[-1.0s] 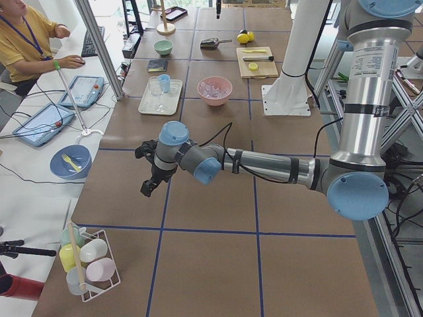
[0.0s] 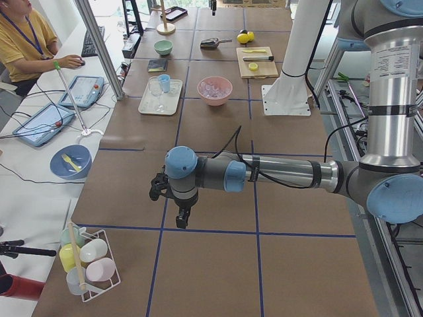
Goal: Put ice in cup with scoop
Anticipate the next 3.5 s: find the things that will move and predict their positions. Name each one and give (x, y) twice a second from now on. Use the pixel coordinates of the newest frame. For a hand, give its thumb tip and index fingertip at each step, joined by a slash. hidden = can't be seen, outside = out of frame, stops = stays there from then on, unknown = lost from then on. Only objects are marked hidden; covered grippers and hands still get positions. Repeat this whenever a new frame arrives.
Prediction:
hand on the right: (77, 57)/(85, 61) (75, 57)/(83, 59) (73, 56)/(81, 58) (63, 56)/(70, 58) (53, 56)/(58, 58) (51, 58)/(56, 63) (53, 60)/(58, 69) (53, 60)/(58, 69)

